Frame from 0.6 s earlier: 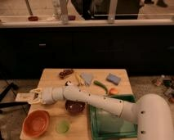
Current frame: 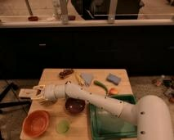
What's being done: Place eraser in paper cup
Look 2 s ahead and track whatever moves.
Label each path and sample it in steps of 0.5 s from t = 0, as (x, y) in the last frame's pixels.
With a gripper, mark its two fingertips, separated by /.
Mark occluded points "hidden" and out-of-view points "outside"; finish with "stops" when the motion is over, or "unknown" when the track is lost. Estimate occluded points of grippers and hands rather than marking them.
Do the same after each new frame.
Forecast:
wooden block eraser: (28, 94) (30, 93) (31, 93) (33, 92) (33, 92)
robot's right gripper: (33, 92)/(33, 91) (36, 91)/(36, 90) (37, 89)/(37, 88) (37, 90)/(38, 89) (35, 95)/(38, 85)

